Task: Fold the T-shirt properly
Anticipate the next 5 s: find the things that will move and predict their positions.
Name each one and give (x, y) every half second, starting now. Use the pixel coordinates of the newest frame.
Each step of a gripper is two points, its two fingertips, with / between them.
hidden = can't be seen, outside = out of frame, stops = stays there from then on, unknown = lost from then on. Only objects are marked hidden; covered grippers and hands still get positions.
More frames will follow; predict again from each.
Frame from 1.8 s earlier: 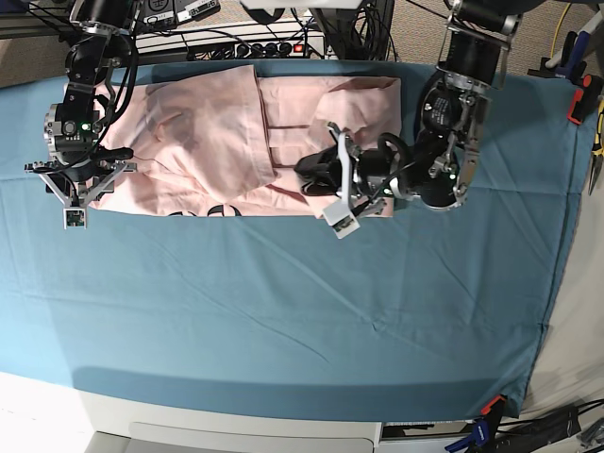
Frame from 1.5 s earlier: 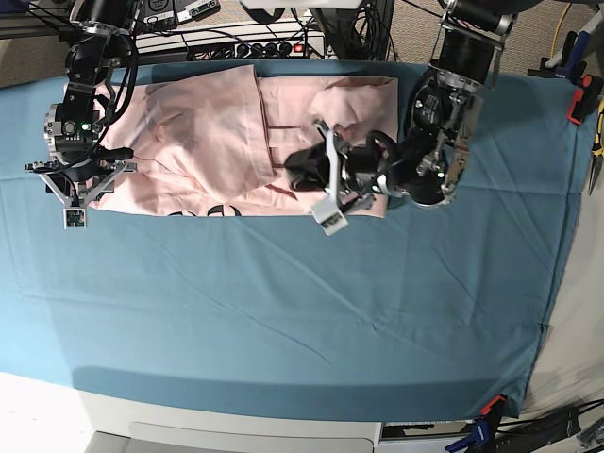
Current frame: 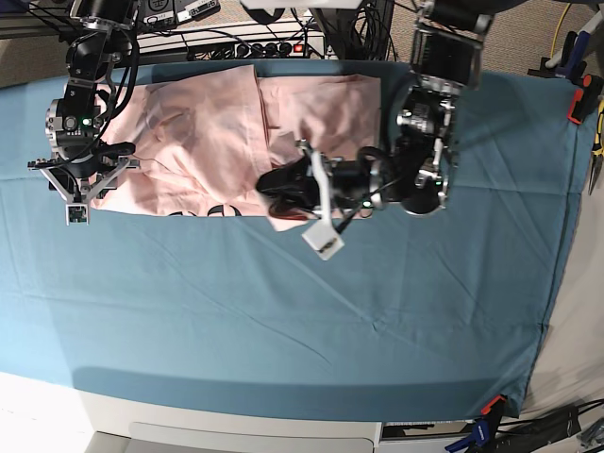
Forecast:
robot's left gripper: (262, 195)/(261, 193) (241, 176)/(239, 174) (244, 183)/(242, 180) (247, 189)/(235, 168) (270, 207)/(270, 207) (281, 179)/(281, 179) (252, 127)/(251, 127) (224, 116)/(223, 115) (225, 161)/(225, 160) (243, 207)/(242, 206) (282, 223)/(281, 223)

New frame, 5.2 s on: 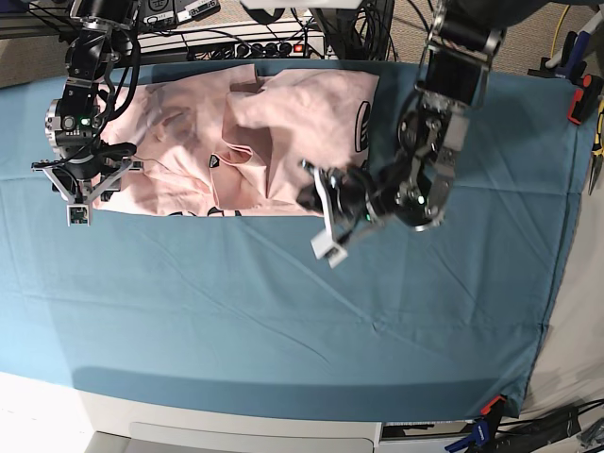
robot's left gripper: (300, 205)/(300, 205) (274, 174)/(274, 174) (221, 167)/(220, 167) (237, 205)/(237, 204) (300, 242)/(299, 241) (429, 262)/(429, 262) (527, 249)/(527, 249) (561, 265)/(560, 265) stops
robot's right gripper: (106, 188)/(84, 187) (106, 188)/(84, 187) (106, 188)/(84, 187) (106, 189)/(84, 188) (89, 183)/(67, 183) (88, 169)/(66, 171) (1, 158)/outside (48, 158)/(32, 146) (75, 156)/(62, 146) (86, 156)/(75, 147) (115, 159)/(102, 154)

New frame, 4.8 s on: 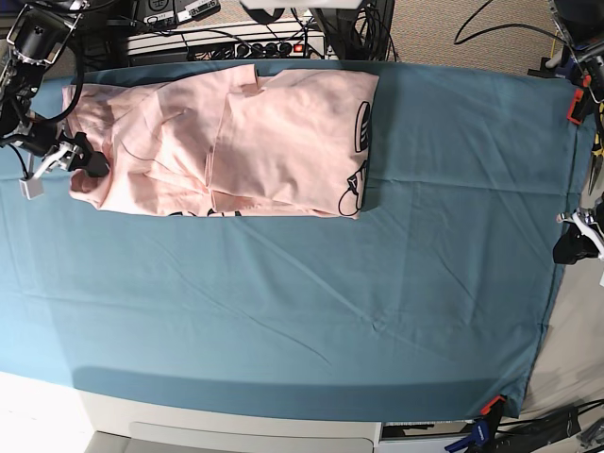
pink T-shirt: (223, 143) (224, 143) (229, 143) (244, 144) (260, 144) (272, 144) (280, 144) (286, 146) stops
robot's left gripper: (560, 265)/(559, 264) (560, 265)/(559, 265) (560, 265)/(559, 265) (575, 267)/(575, 267) (601, 273)/(601, 273) outside outside outside stops
robot's right gripper: (113, 158)/(100, 153) (114, 152)/(106, 149) (122, 161)/(121, 161) (131, 186)/(129, 187) (198, 160)/(197, 161) (251, 133)/(249, 134) (285, 141)/(282, 142) (303, 161)/(301, 162) (325, 158)/(322, 159) (350, 160)/(334, 175) (364, 144)/(352, 163)

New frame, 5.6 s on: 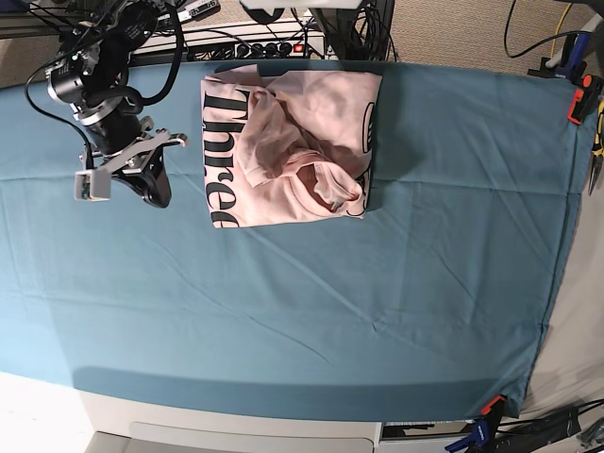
robot's right gripper: (176, 194)/(175, 194) (224, 173)/(223, 173) (222, 155)/(222, 155) (275, 141)/(275, 141) (353, 102)/(353, 102) (322, 148)/(321, 148) (230, 205)/(203, 213) (184, 211)/(154, 209) (217, 210)/(194, 205) (229, 209)/(208, 204) (248, 207)/(230, 206)

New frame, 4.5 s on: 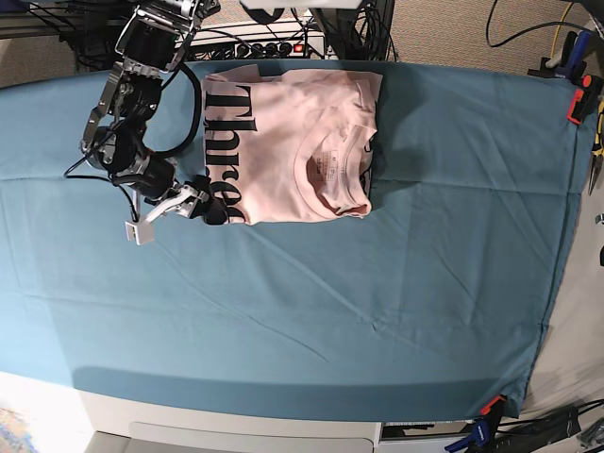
robot's left gripper: outside outside outside (593, 181)/(575, 172) (518, 125)/(503, 118) (429, 134)/(414, 123) (386, 119)/(372, 108) (388, 124)/(370, 110) (400, 140)/(379, 124) (426, 155)/(404, 139) (405, 122)/(384, 97)
robot's right gripper: (229, 209)/(208, 204) (248, 207)/(230, 206) (235, 205)/(233, 205) (233, 204)/(231, 204) stops

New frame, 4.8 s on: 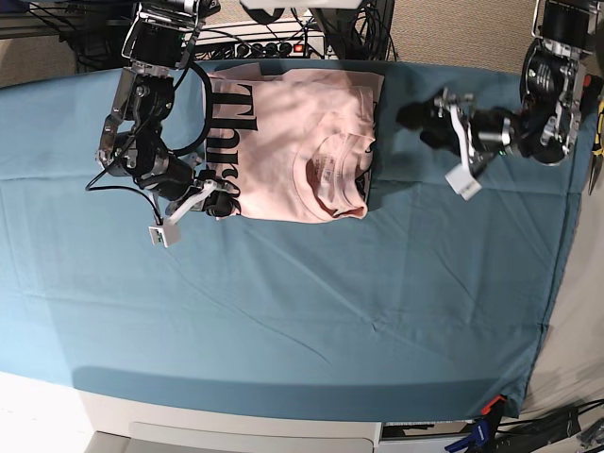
pink T-shirt: (289, 144) (288, 144) (288, 144) (288, 144) (288, 146) (294, 150) (304, 154) (313, 167) (323, 178) (332, 180) (333, 185)
robot's left gripper: (422, 138)/(401, 121) (403, 128)/(379, 103) (381, 132)/(354, 110) (378, 121)/(351, 103) (356, 110)/(351, 107) (368, 118)/(365, 116) (386, 170)/(383, 168) (378, 212)/(375, 210) (370, 250)/(367, 248) (370, 250)/(367, 248) (389, 264)/(370, 252)
robot's right gripper: (234, 200)/(232, 200) (234, 200)/(231, 200) (233, 199)/(230, 199) (233, 199)/(230, 199) (232, 200)/(230, 200) (233, 198)/(231, 198) (227, 166)/(224, 166) (242, 140)/(239, 140) (295, 125)/(293, 126) (290, 129)/(287, 129) (296, 142)/(277, 149)

